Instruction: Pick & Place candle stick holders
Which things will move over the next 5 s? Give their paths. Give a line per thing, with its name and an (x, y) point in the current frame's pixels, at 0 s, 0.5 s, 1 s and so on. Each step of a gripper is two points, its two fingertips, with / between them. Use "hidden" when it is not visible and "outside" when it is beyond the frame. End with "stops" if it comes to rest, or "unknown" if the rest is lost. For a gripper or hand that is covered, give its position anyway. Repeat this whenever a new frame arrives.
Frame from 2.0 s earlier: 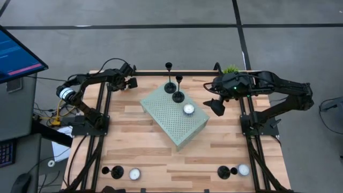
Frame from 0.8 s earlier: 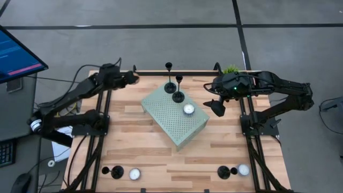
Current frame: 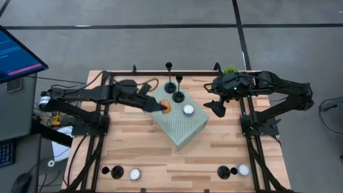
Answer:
white tealight in orange holder: (165, 107) (168, 114) (164, 117) (165, 117) (168, 119) stops
left gripper: (165, 110)/(167, 106) (167, 118)/(170, 114) (162, 121)/(166, 115) (163, 121)/(166, 114) (163, 121)/(168, 115) (159, 110)/(160, 104) (154, 97)/(151, 92) (147, 91)/(144, 86) (138, 86)/(131, 81) (137, 92)/(130, 87) (137, 91)/(129, 86)
right gripper: (203, 105)/(208, 91) (203, 106)/(207, 93) (203, 106)/(207, 93) (203, 106)/(207, 93) (203, 106)/(207, 93) (190, 112)/(193, 99) (176, 120)/(176, 106) (167, 123)/(168, 110) (167, 124)/(168, 112) stops

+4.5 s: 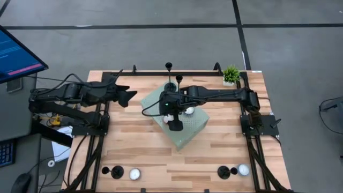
white tealight in orange holder: (168, 120) (169, 118) (170, 116) (175, 113) (187, 114) (195, 116) (198, 117) stops
left gripper: (137, 92)/(130, 87) (137, 91)/(129, 86) (136, 91)/(129, 86) (136, 90)/(129, 86) (137, 90)/(129, 85) (137, 89)/(130, 84) (137, 86)/(130, 82) (140, 90)/(133, 86) (145, 100)/(137, 94) (144, 112)/(135, 107) (135, 129)/(124, 127)
right gripper: (168, 124)/(169, 114) (168, 123)/(169, 112) (169, 121)/(170, 111) (175, 118)/(175, 108) (188, 118)/(186, 109) (196, 120)/(194, 111) (199, 122)/(196, 112) (204, 122)/(202, 111) (212, 123)/(211, 108) (218, 125)/(217, 108) (220, 129)/(219, 112)

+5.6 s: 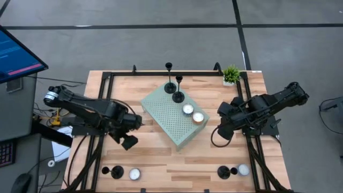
left gripper: (126, 150)/(118, 144) (126, 152)/(116, 146) (129, 147)/(118, 143) (118, 167)/(108, 161) (118, 171)/(104, 164) (117, 174)/(101, 165) (116, 174)/(100, 166) (115, 174)/(100, 166) (115, 175)/(100, 167) (111, 174)/(100, 167) (107, 174)/(102, 167)
right gripper: (219, 128)/(218, 112) (219, 128)/(218, 112) (219, 127)/(218, 111) (216, 125)/(216, 110) (216, 124)/(216, 110) stops

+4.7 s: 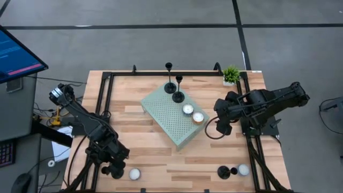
black candlestick holder: (113, 172) (112, 171) (113, 169) (120, 160) (129, 148) (137, 137) (140, 135) (144, 135) stops
left gripper: (108, 174)/(100, 167) (107, 173)/(104, 167) (108, 170)/(106, 165) (116, 159)/(114, 155) (125, 146)/(124, 142) (131, 136)/(133, 132) (136, 132)/(135, 131) (140, 126)/(131, 129) (132, 117)/(123, 116) (123, 116)/(115, 112) (131, 128)/(123, 124)
right gripper: (215, 122)/(215, 109) (215, 122)/(215, 109) (215, 121)/(214, 108) (213, 117)/(213, 105) (210, 113)/(211, 101) (208, 111)/(210, 99) (208, 112)/(210, 99) (208, 111)/(210, 99) (206, 111)/(209, 98) (204, 110)/(207, 97) (203, 110)/(207, 96)

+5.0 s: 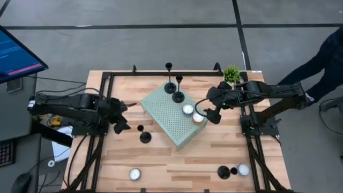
black candlestick holder: (144, 135) (144, 135) (144, 135) (144, 134) (145, 134) (146, 128) (145, 98) (149, 85) (154, 88) (156, 90) (157, 91)
left gripper: (131, 128)/(123, 124) (139, 133)/(134, 127) (141, 135)/(137, 127) (143, 135)/(140, 127) (143, 133)/(143, 128) (144, 126)/(145, 122) (144, 98)/(143, 94) (148, 85)/(149, 82) (152, 88)/(155, 85) (155, 90)/(158, 87) (156, 92)/(159, 88)

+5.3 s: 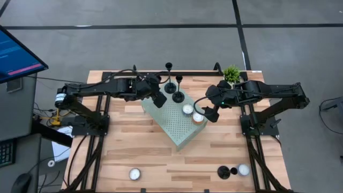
left gripper: (155, 92)/(159, 88) (155, 93)/(159, 86) (154, 94)/(158, 82) (149, 96)/(152, 85) (144, 98)/(144, 91) (138, 101)/(136, 96) stops
right gripper: (202, 108)/(206, 95) (202, 108)/(206, 95) (202, 108)/(206, 95) (212, 124)/(214, 111) (226, 146)/(225, 131) (240, 168)/(236, 152) (238, 177)/(232, 164) (233, 179)/(228, 168) (228, 177)/(225, 169) (228, 175)/(227, 168) (228, 172)/(226, 166)

